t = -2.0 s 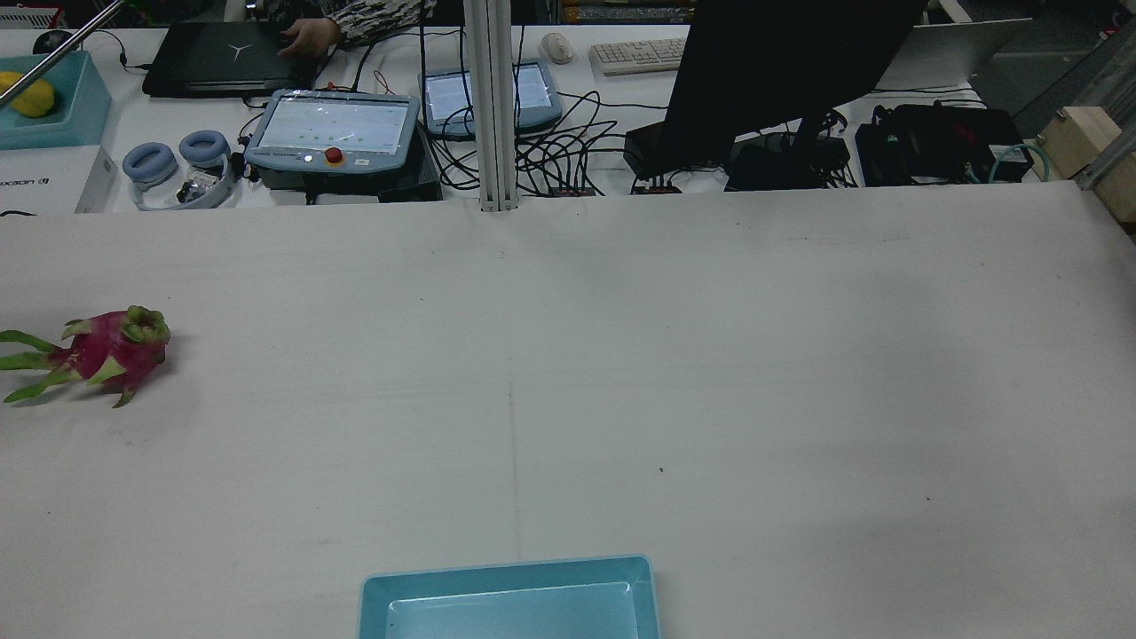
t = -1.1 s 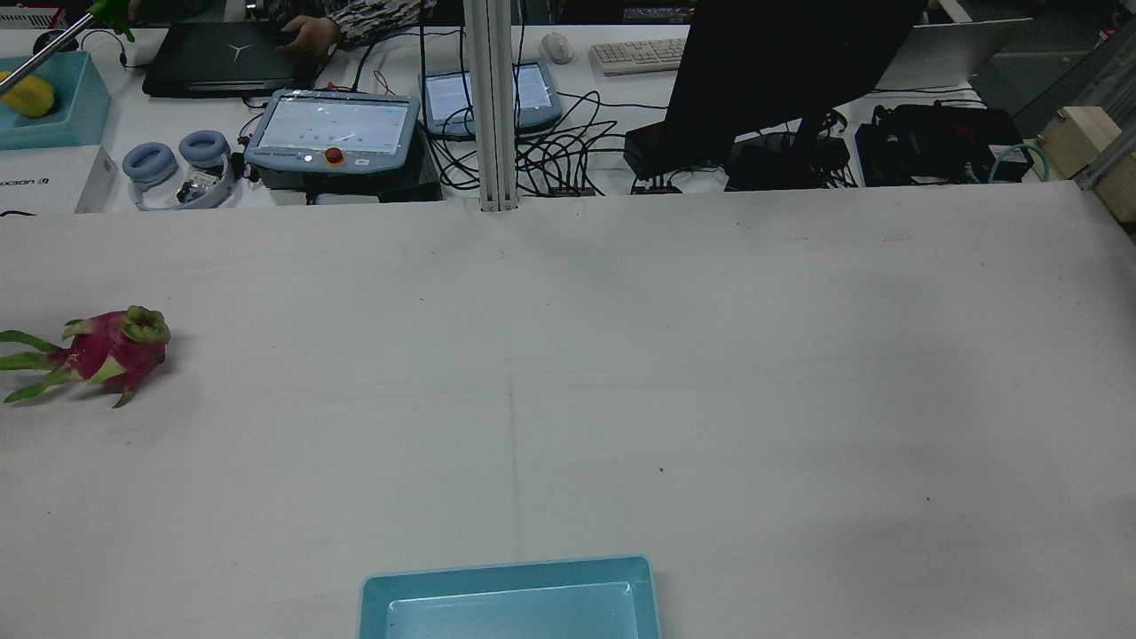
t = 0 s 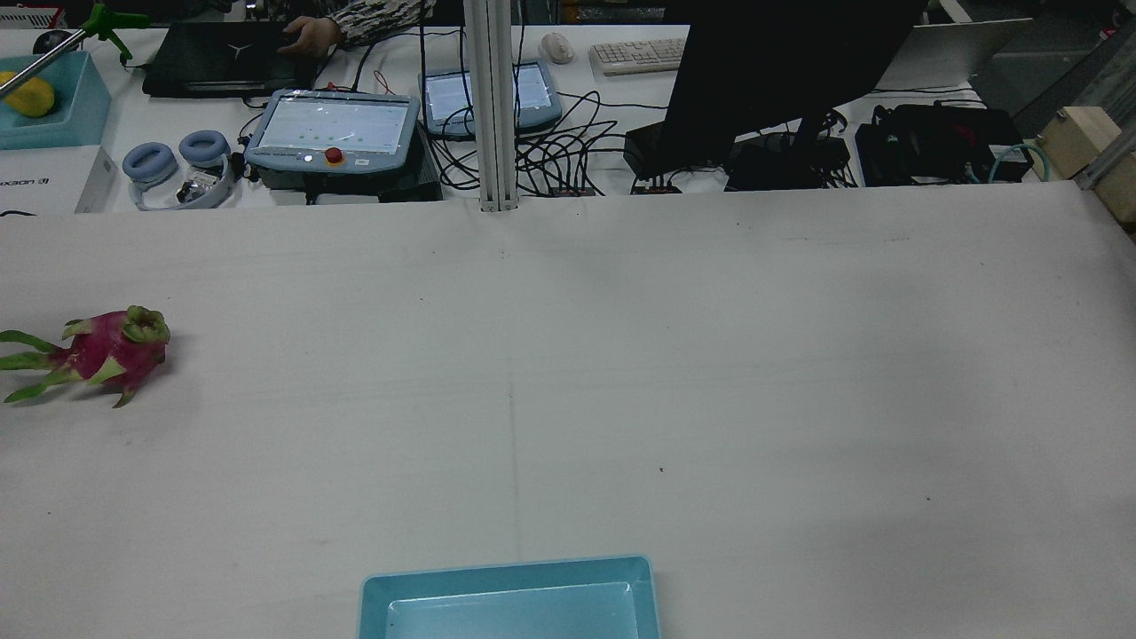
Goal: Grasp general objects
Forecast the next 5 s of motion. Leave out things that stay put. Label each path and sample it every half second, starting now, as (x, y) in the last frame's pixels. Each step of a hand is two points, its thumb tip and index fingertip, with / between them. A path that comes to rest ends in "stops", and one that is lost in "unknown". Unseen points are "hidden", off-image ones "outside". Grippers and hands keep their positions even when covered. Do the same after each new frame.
white five-fingered robot hand: outside outside outside (0, 376)/(115, 296) (81, 391)/(182, 253) (168, 388)/(225, 249) (176, 394)/(225, 258) (169, 402)/(219, 268) (163, 410)/(213, 277) (155, 417)/(206, 285) (138, 422)/(197, 298)

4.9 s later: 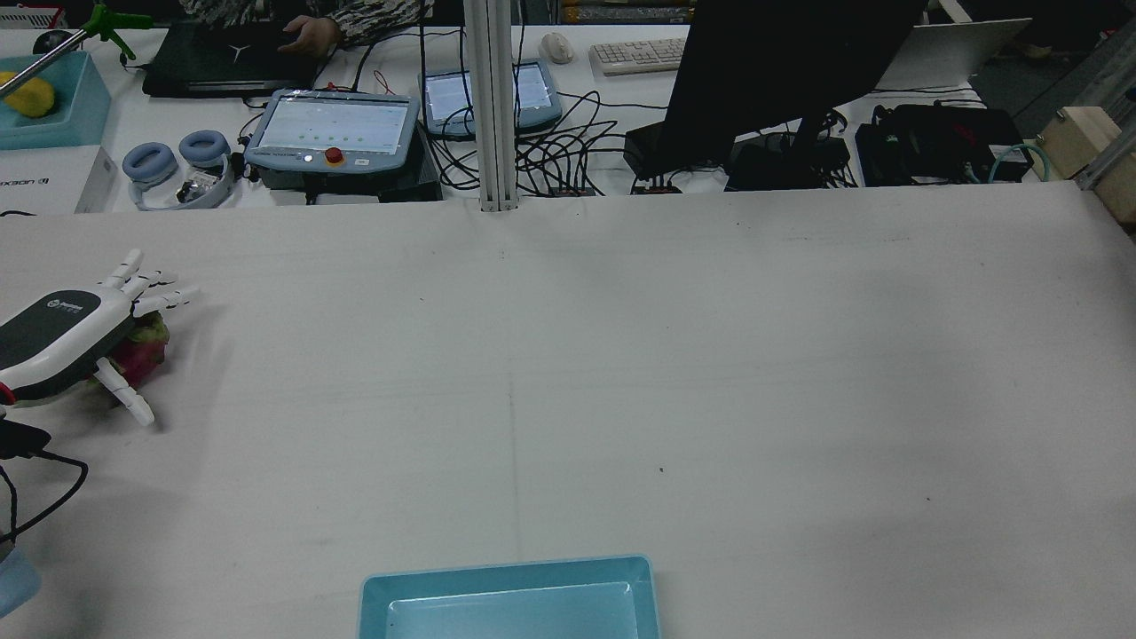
pink dragon fruit: (103, 353) (106, 356) (103, 357) (110, 351) (150, 351) (221, 417) (341, 505) (461, 592) (533, 637) (497, 631) hidden
white five-fingered robot hand: (149, 422)/(201, 291) (79, 422)/(181, 337) (69, 400)/(165, 352) (65, 393)/(171, 348) (74, 395)/(211, 347) (138, 452)/(275, 419) (264, 527)/(405, 507) (390, 602)/(534, 595) (465, 637)/(611, 637) (427, 637)/(552, 637) (386, 637)/(554, 600)

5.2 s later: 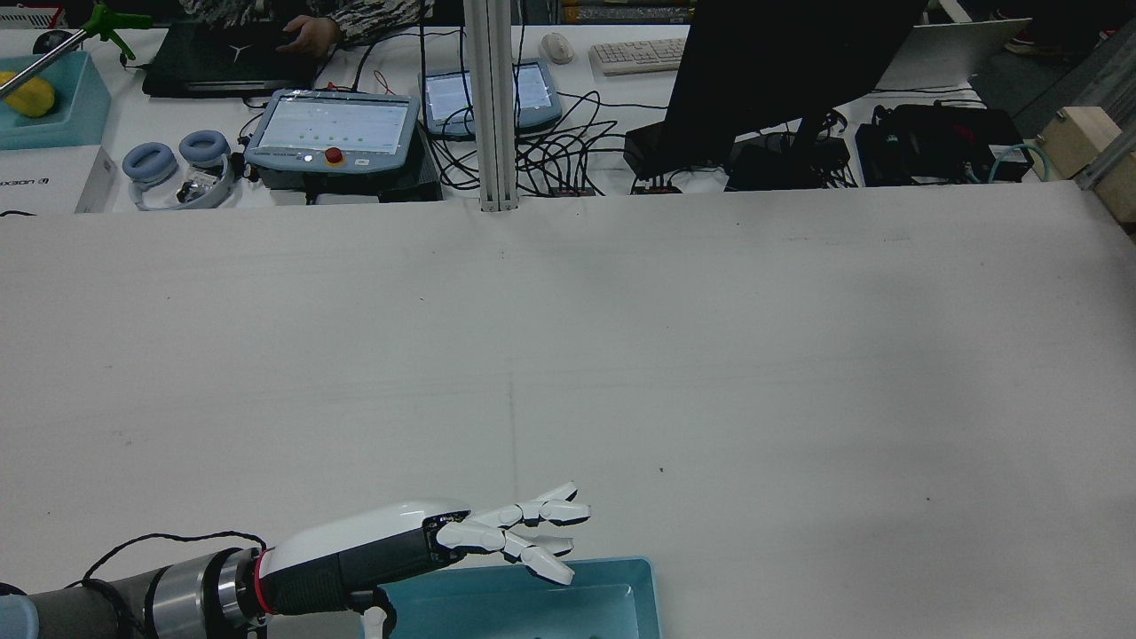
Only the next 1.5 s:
white five-fingered robot hand: (376, 637)/(570, 580) (284, 549)/(439, 476) (192, 458)/(308, 372) (138, 406)/(233, 312)

